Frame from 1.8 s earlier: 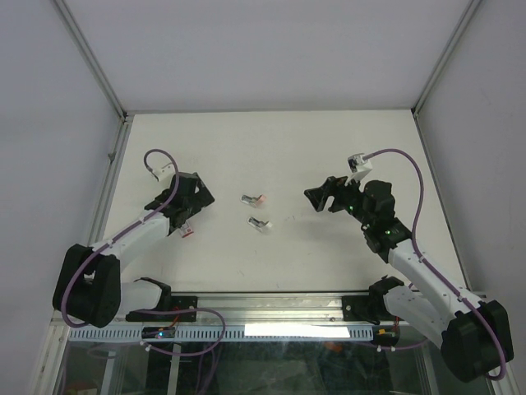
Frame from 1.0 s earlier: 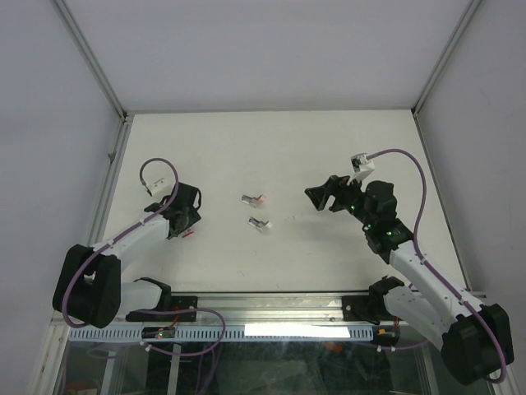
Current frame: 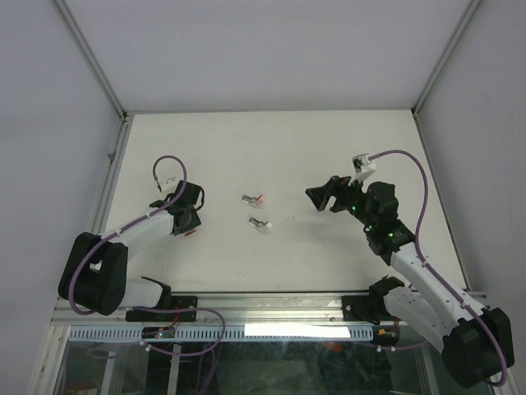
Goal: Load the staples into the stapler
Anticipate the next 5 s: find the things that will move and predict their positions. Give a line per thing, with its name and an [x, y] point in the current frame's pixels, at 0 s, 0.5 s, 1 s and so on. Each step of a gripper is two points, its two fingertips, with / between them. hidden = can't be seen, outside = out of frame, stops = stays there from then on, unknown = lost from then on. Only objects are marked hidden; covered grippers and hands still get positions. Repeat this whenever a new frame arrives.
red and white staple box sleeve: [187, 227] [240, 223] [263, 232] [282, 240] [284, 241] [285, 242] [283, 246] [281, 250] stops
robot's left gripper: [184, 228]/[193, 224] [236, 221]/[244, 223] [268, 238]/[274, 244] [276, 238]/[281, 245] [280, 239]/[285, 246] [279, 239]/[284, 247] [275, 241]/[282, 251] [270, 248]/[278, 259] [267, 244]/[280, 261] [274, 245]/[283, 257] [271, 249]/[277, 257]
robot's right gripper: [307, 189]/[325, 186] [297, 192]/[312, 191] [292, 210]/[298, 210] [292, 229]/[295, 230] [290, 234]/[292, 235] [290, 236]/[290, 236] [293, 235]/[293, 235] [297, 240]/[297, 240] [299, 239]/[299, 239] stops

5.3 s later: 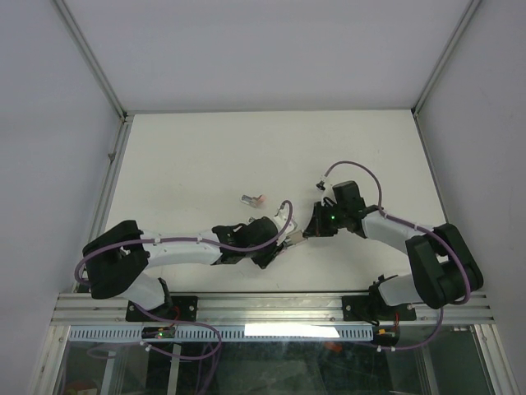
robot's left gripper: [267, 250]/[273, 258] [262, 238]/[281, 258] [219, 171]/[246, 173] [201, 174]/[228, 175] stops
robot's right gripper: [304, 234]/[304, 234] [303, 230]/[315, 230] [297, 230]/[306, 229] [289, 237]/[295, 236] [287, 239]/[294, 237] [291, 237]/[295, 236] [297, 232]/[300, 231] [298, 236]/[301, 235] [309, 236]/[312, 235] [311, 237]/[325, 237] [316, 237]/[322, 237]

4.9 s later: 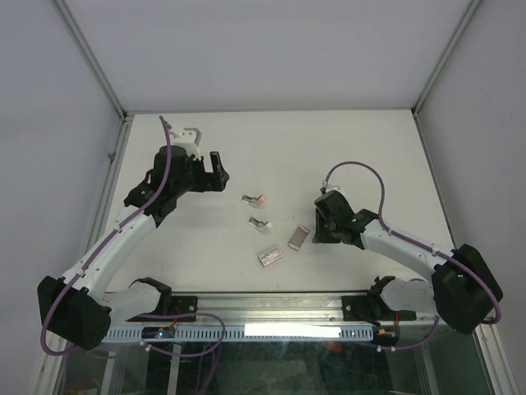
small metal staple strip: hidden hidden hidden [312, 250] hidden hidden hidden hidden hidden hidden [297, 211]
robot's left gripper: [200, 174]/[228, 175] [201, 174]/[228, 175] [201, 174]/[228, 176] [235, 185]/[256, 192] [301, 246]/[311, 256] [313, 242]/[321, 251] [312, 247]/[318, 254] [312, 248]/[316, 253] [312, 250]/[314, 252] [298, 222]/[300, 224] [295, 210]/[296, 211]
robot's right gripper: [316, 237]/[322, 237] [310, 240]/[316, 239] [310, 244]/[314, 243] [310, 236]/[320, 236] [332, 217]/[343, 220] [332, 220]/[343, 224] [332, 219]/[344, 222] [332, 218]/[344, 222] [327, 219]/[342, 223] [321, 207]/[338, 210] [304, 209]/[309, 207]

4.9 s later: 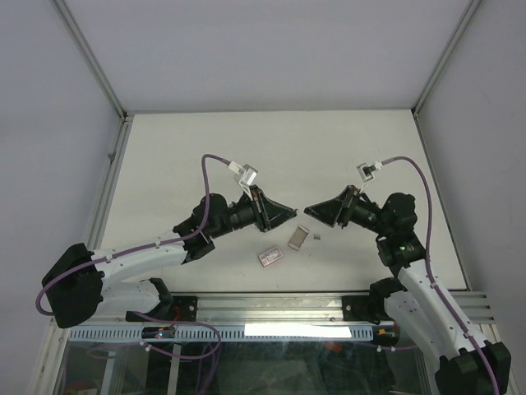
robot's left gripper: [294, 210]/[296, 211] [296, 210]/[297, 211] [296, 210]/[297, 211] [296, 210]/[297, 212] [271, 195]/[283, 204] [188, 166]/[209, 160] [166, 179]/[193, 175] stops
robot's right gripper: [305, 209]/[310, 207] [299, 212]/[299, 208] [298, 209]/[298, 206] [297, 206]/[297, 206] [297, 198]/[298, 197] [270, 197]/[271, 196] [246, 208]/[247, 206] [247, 217]/[248, 215] stops

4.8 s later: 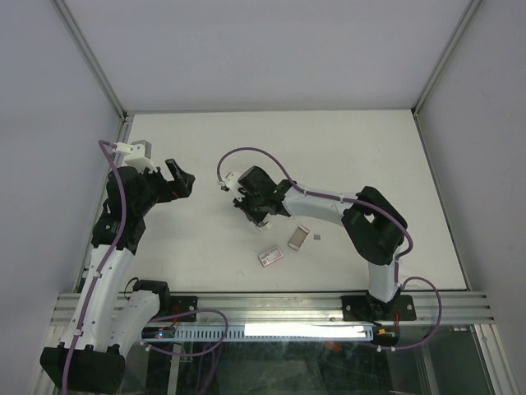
robot's right gripper: [250, 217]/[251, 215] [252, 219]/[253, 218] [252, 222]/[255, 217] [249, 219]/[255, 213] [280, 208]/[292, 203] [310, 226]/[323, 224] [305, 228]/[318, 226] [305, 232]/[317, 231] [302, 244]/[315, 243] [306, 242]/[317, 241] [310, 240]/[316, 239]

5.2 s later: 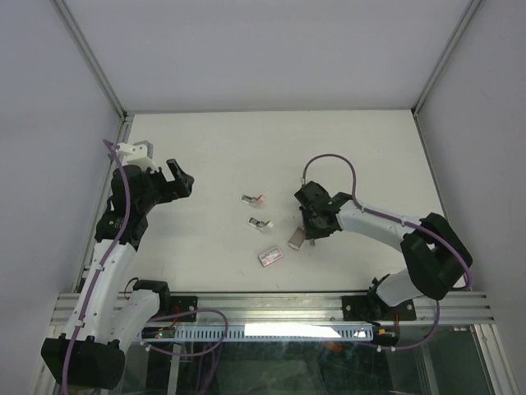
small metal staple strip: [312, 243] [312, 243] [312, 243] [313, 243] [313, 244] hidden [277, 195] [273, 199] stops
robot's left gripper: [165, 183]/[192, 178] [196, 187]/[218, 183] [195, 187]/[218, 183] [195, 187]/[218, 182] [195, 187]/[218, 182] [248, 207]/[265, 211] [265, 200]/[274, 207] [274, 203]/[277, 208] [276, 200]/[277, 204] [277, 202]/[277, 204] [275, 205]/[275, 207]
robot's right gripper: [309, 237]/[314, 236] [304, 226]/[315, 225] [307, 237]/[317, 236] [311, 239]/[316, 239] [313, 239]/[315, 239] [295, 210]/[297, 210] [275, 185]/[276, 185] [272, 193]/[273, 193] [272, 196]/[272, 195] [271, 197]/[271, 196] [271, 203]/[273, 198]

